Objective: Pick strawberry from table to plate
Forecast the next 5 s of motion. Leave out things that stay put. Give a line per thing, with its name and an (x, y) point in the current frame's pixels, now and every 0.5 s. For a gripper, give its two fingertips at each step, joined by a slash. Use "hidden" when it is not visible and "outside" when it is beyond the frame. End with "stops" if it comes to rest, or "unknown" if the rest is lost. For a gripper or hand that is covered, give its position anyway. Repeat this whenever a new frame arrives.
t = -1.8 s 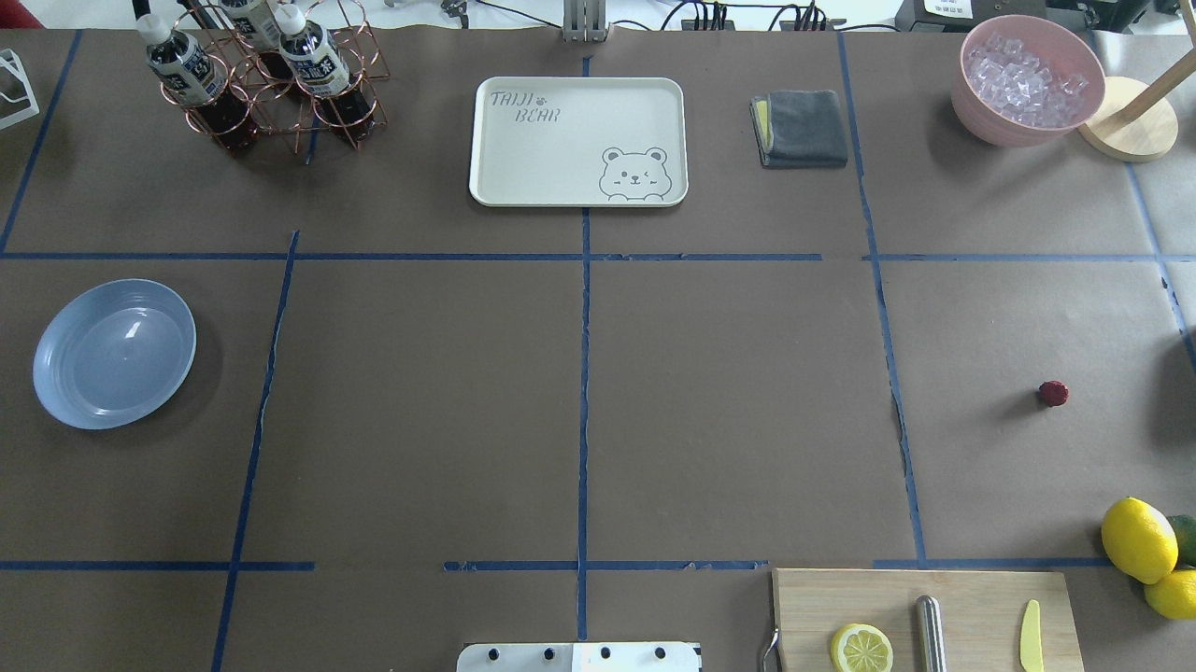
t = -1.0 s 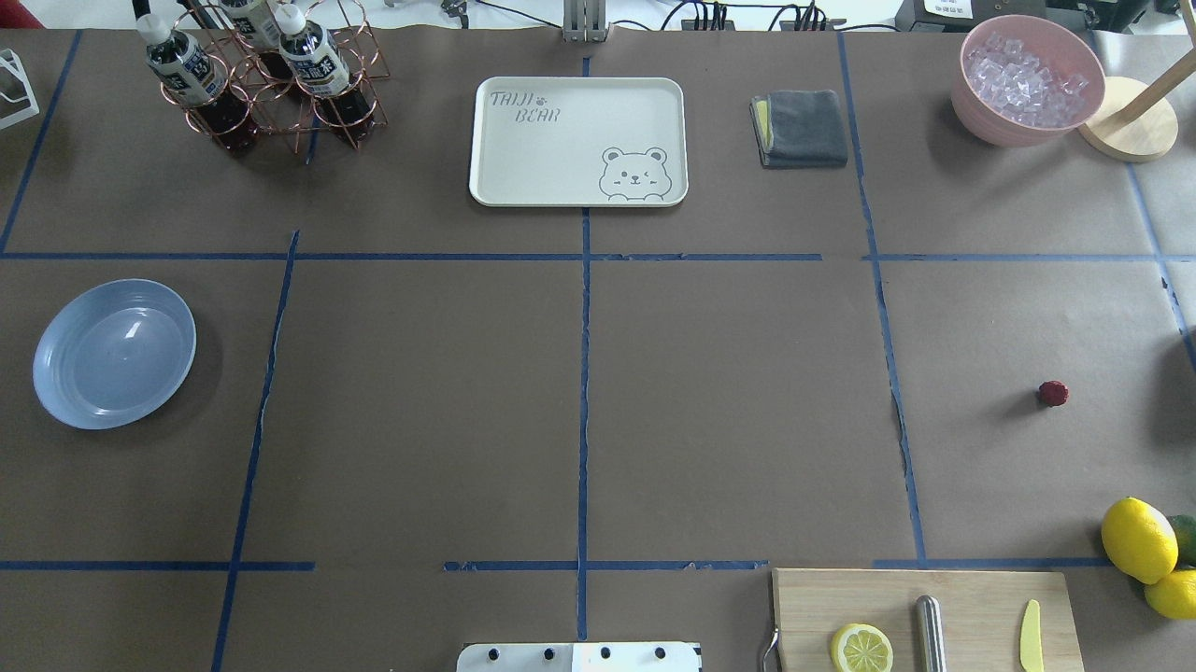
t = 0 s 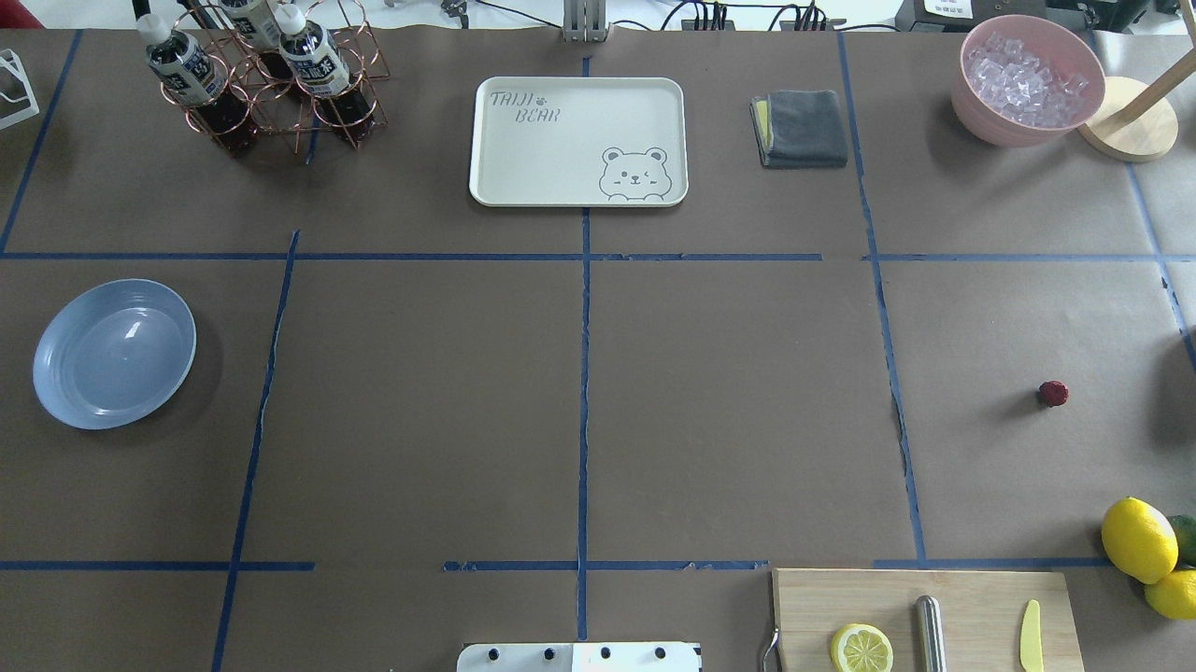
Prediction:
blue plate: (114, 353) (114, 353) (114, 353) (114, 353) (117, 354) (161, 345) (321, 351) (542, 368) (573, 388) (582, 398) (583, 398)
robot's left gripper: outside outside (8, 307)/(38, 314) (30, 333)/(60, 339) (49, 345)/(77, 352) (86, 335)/(91, 336) (243, 274)/(246, 274) (477, 340)/(481, 341) (510, 372)/(513, 372) (495, 367)/(525, 371) (314, 258)/(370, 281)
robot's right gripper: outside outside outside outside outside outside outside outside outside outside (1147, 217)/outside

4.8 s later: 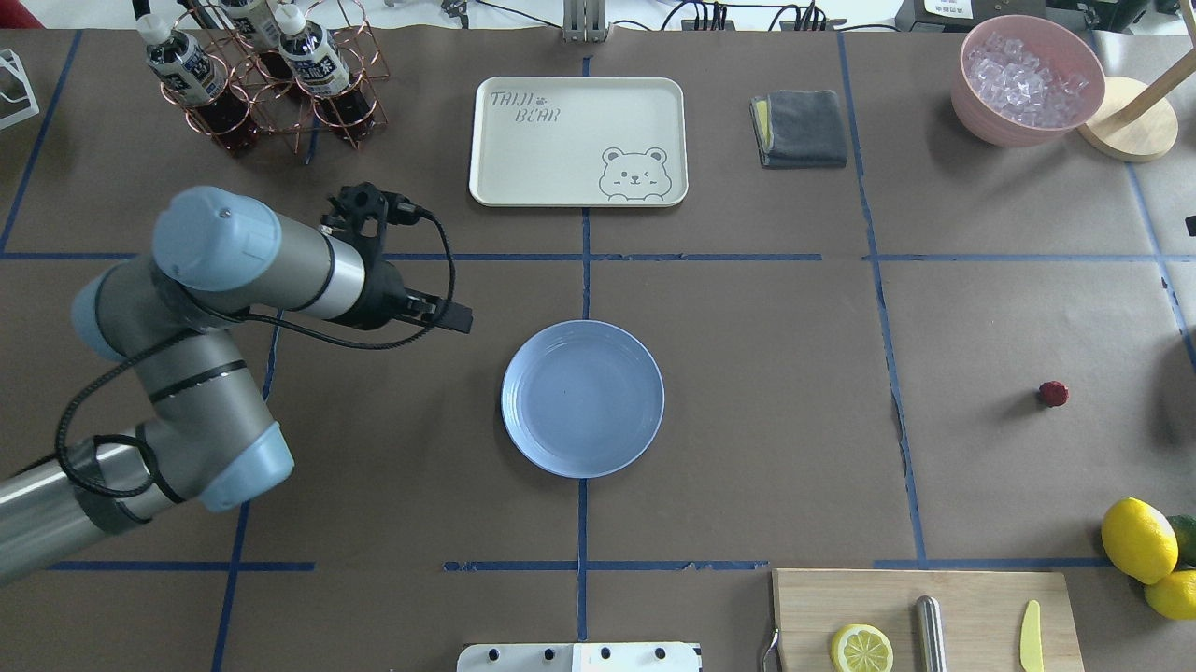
red strawberry: (1052, 394) (1052, 394) (1052, 394) (1052, 394) (1052, 394) (1052, 394) (1052, 394) (1033, 383) (942, 348) hidden hidden
robot's left gripper: (408, 310)/(463, 324) (104, 183)/(161, 213) outside outside stops
robot's right gripper: (1185, 227)/outside (1105, 214)/(1158, 196) (1033, 229)/(1090, 211) (1009, 280)/(1075, 261) (1017, 348)/(1079, 329) (1018, 375)/(1075, 356) (1028, 391)/(1074, 374) (1035, 392)/(1055, 385) (932, 342)/(953, 335) (729, 321)/(752, 318) (577, 363)/(601, 361)

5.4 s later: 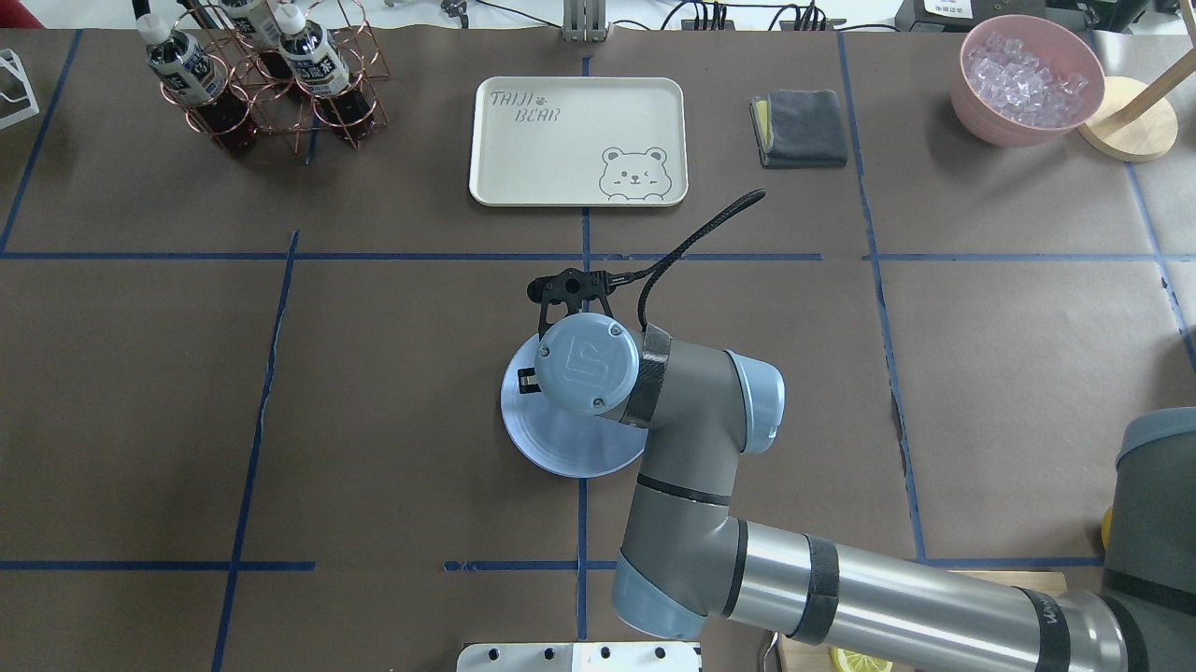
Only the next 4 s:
robot's right gripper: (564, 381)/(588, 378) (562, 390)/(595, 385) (605, 309)/(674, 300) (819, 218)/(885, 197) (1126, 207)/(1186, 176) outside outside outside outside

